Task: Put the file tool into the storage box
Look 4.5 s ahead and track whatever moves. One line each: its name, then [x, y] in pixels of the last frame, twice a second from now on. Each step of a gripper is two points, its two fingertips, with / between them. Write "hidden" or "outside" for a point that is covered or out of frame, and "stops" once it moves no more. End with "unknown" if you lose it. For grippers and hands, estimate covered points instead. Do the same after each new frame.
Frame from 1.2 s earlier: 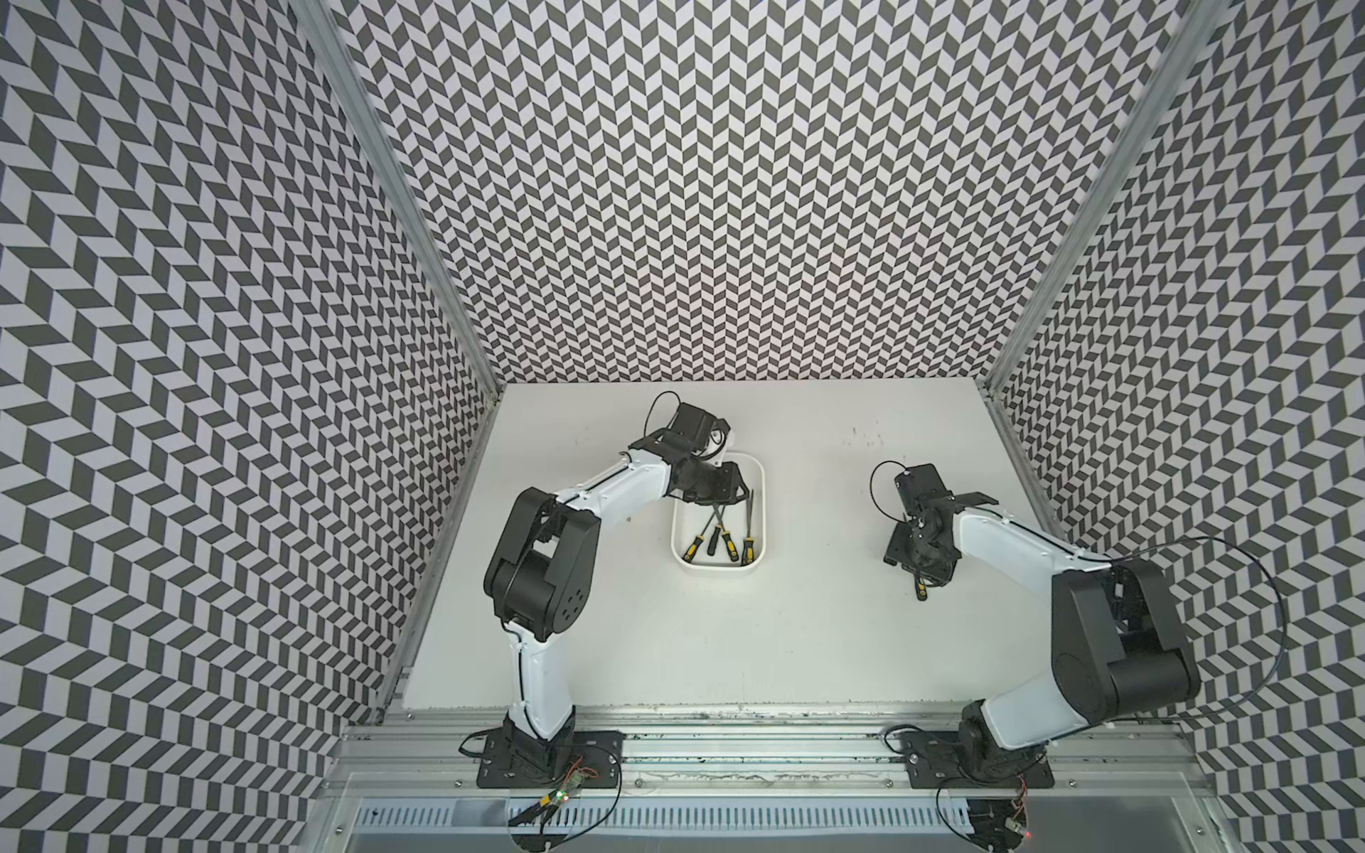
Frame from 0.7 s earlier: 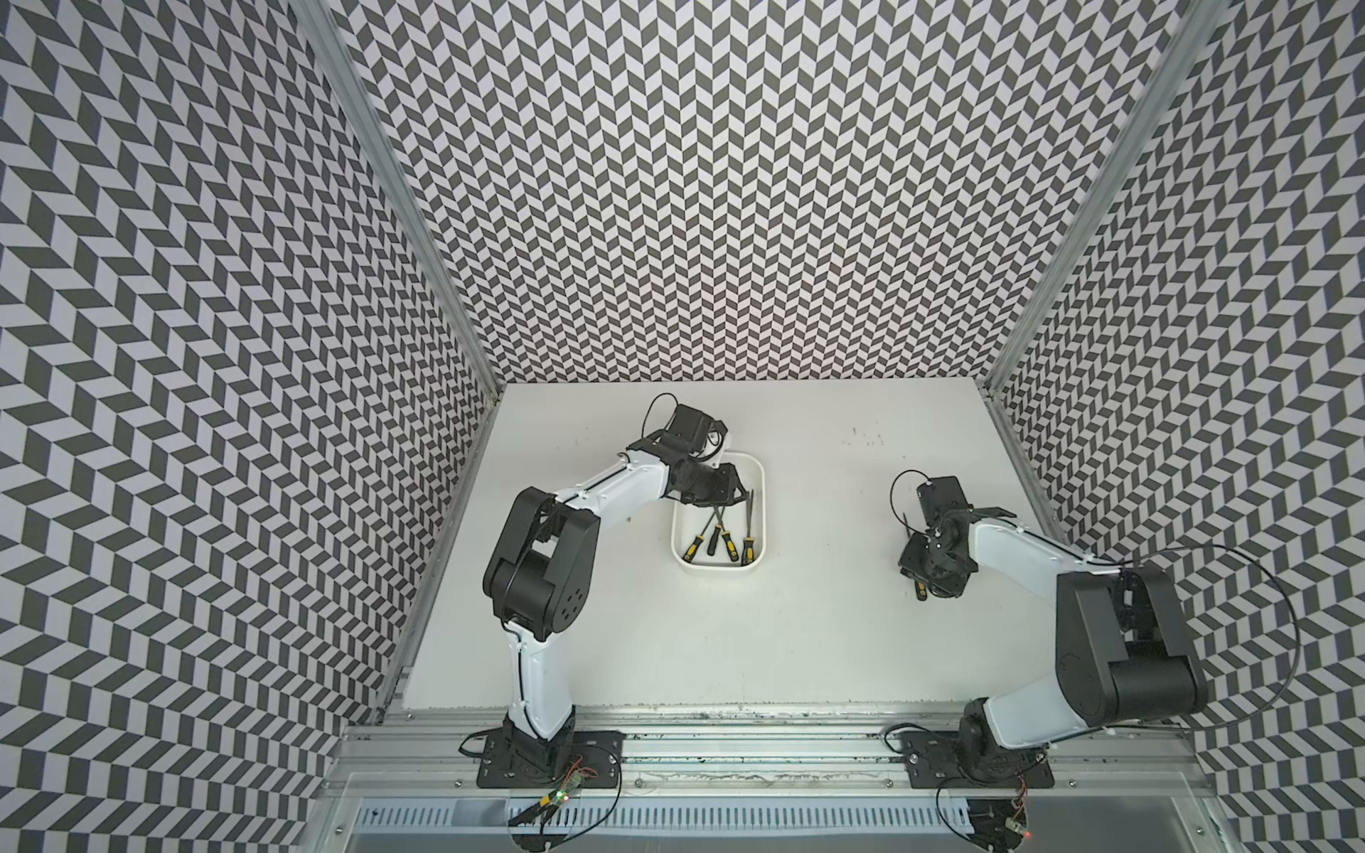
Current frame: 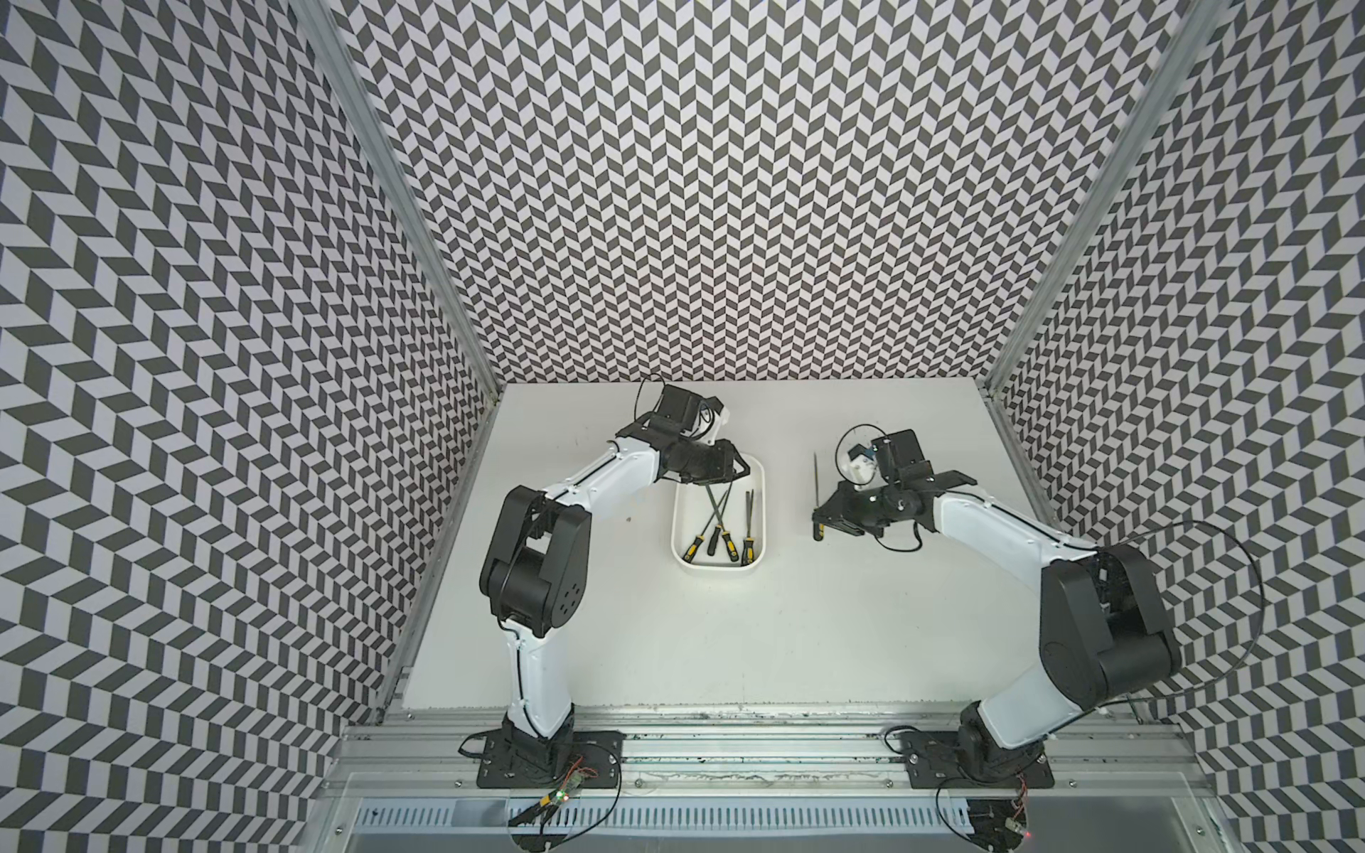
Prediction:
file tool with black and yellow handle: [817, 501] [767, 494] [749, 487] [709, 507] [694, 516] stops
robot's left gripper: [736, 473]/[750, 471] [745, 468]/[758, 466] [756, 469]/[757, 468] [717, 494]/[718, 494] [697, 495]/[698, 495] [695, 503]/[699, 504] [693, 494]/[709, 498] [581, 429]/[630, 417] [543, 480]/[594, 468] [540, 484]/[590, 476]
robot's right gripper: [815, 518]/[819, 520] [760, 507]/[763, 508] [750, 502]/[759, 506] [753, 495]/[769, 500] [759, 500]/[774, 505] [765, 504]/[781, 510] [770, 500]/[787, 507] [858, 464]/[906, 477] [895, 474]/[951, 481] [916, 502]/[973, 512]

